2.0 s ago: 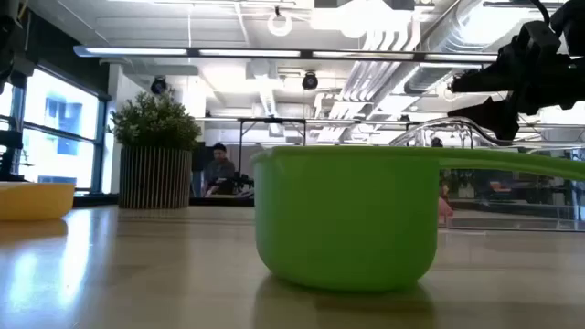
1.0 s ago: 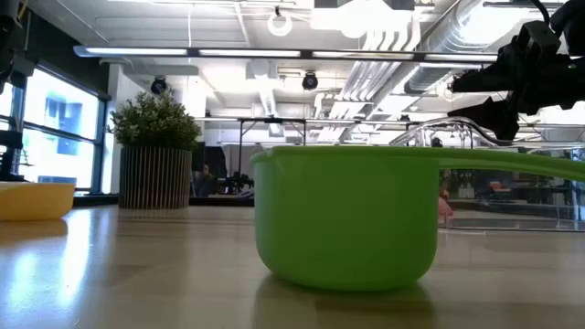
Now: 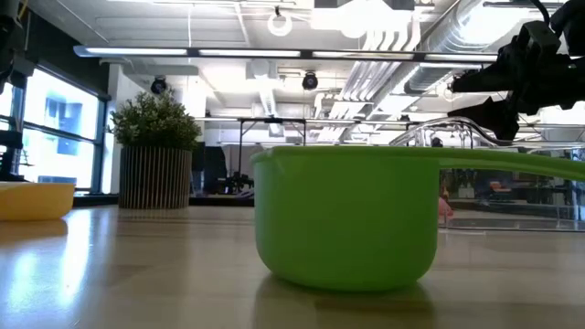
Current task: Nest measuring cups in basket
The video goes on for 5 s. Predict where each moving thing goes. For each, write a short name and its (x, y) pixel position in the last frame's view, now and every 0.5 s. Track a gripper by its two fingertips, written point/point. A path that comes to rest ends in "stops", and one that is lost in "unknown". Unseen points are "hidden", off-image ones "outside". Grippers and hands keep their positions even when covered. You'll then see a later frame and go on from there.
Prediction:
robot's left gripper: outside outside outside (17, 1)/outside (85, 4)/outside (112, 22)/(93, 1) outside outside outside (202, 37)/(196, 16) (109, 73)/(112, 52)

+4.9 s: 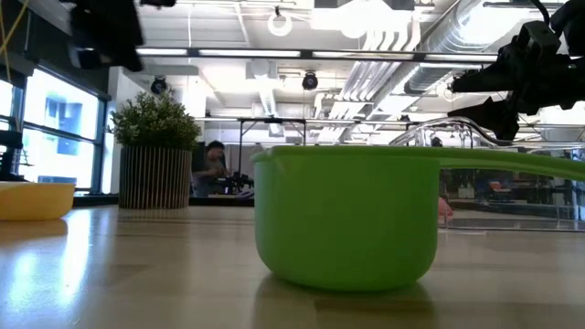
orange measuring cup: hidden hidden hidden hidden hidden hidden hidden hidden (69, 150) (184, 147) (204, 179)
robot's left gripper: (137, 70)/(137, 48) outside outside outside outside outside outside outside (70, 133)/(69, 133) (187, 136)/(187, 135) (210, 170)/(210, 170)

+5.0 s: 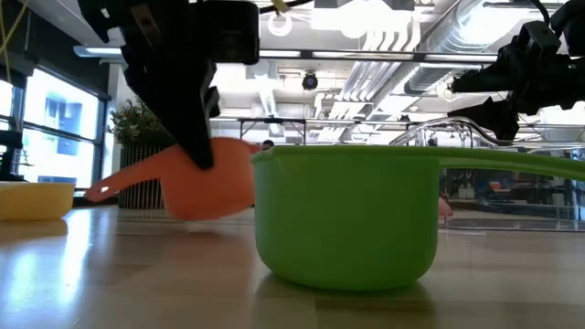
orange measuring cup: (204, 179) (209, 186) (214, 191) (218, 197) stops
robot's left gripper: (210, 170)/(210, 170) (220, 177)/(220, 177) (227, 176)/(226, 172) (232, 160)/(231, 151) (240, 52)/(239, 34) outside outside outside outside outside outside
robot's right gripper: (451, 92)/(447, 117) (451, 92)/(447, 117) (451, 92)/(447, 117) (451, 92)/(447, 116) (451, 92)/(447, 117) (451, 92)/(447, 117) (447, 80)/(445, 112) (443, 65)/(442, 98) outside/(455, 20) outside outside

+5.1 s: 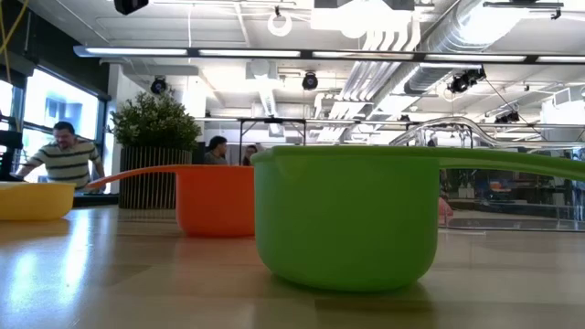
green measuring cup: (353, 214) (353, 214) (353, 214) (353, 214) (353, 214) (353, 214) (356, 213) (361, 203) hidden hidden hidden
robot's left gripper: outside outside outside outside outside outside outside outside outside (135, 34)/(133, 20) (130, 54)/(128, 40)
robot's right gripper: outside outside/(346, 13) outside/(374, 57) (338, 38)/(395, 105) (343, 128)/(405, 175) (364, 168)/(413, 198) (386, 181)/(410, 194) (401, 189)/(403, 190) (318, 140)/(318, 140) outside outside

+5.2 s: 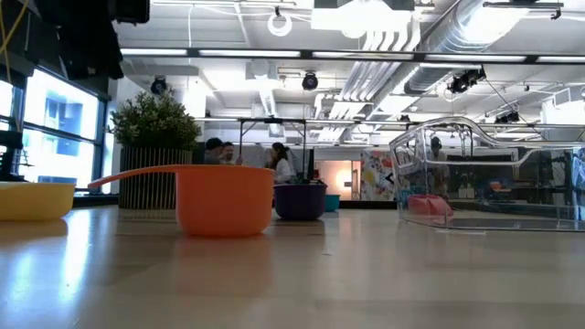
orange measuring cup: (219, 198) (219, 198) (219, 198) (220, 198) (225, 198) (227, 198) (228, 198) (229, 198) (233, 198) stops
robot's left gripper: (122, 77)/(121, 64) (129, 124)/(130, 114) (138, 168)/(142, 161) (127, 197)/(131, 190) (141, 193)/(145, 183) (152, 183)/(156, 171) (149, 173)/(152, 160) (149, 198)/(152, 188) (164, 205)/(168, 193) (149, 191)/(151, 175) outside

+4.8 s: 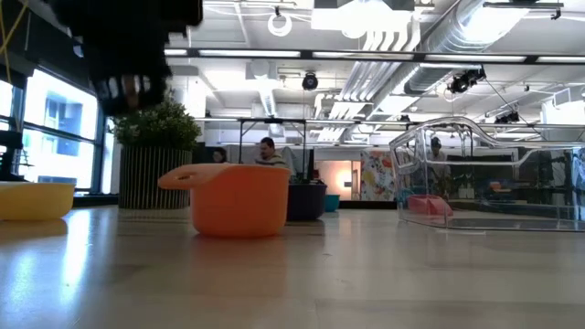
green measuring cup: hidden hidden (234, 20) (214, 5) (231, 0) (254, 9) (247, 42) (229, 83) (229, 116) (234, 140) (233, 151)
robot's left gripper: (165, 78)/(161, 52) outside outside outside outside outside outside stops
robot's right gripper: outside outside (276, 27)/(276, 27) outside outside outside (290, 41)/(290, 41) (273, 81)/(273, 81) (270, 119)/(270, 119) (277, 129)/(277, 129) (275, 137)/(276, 138)

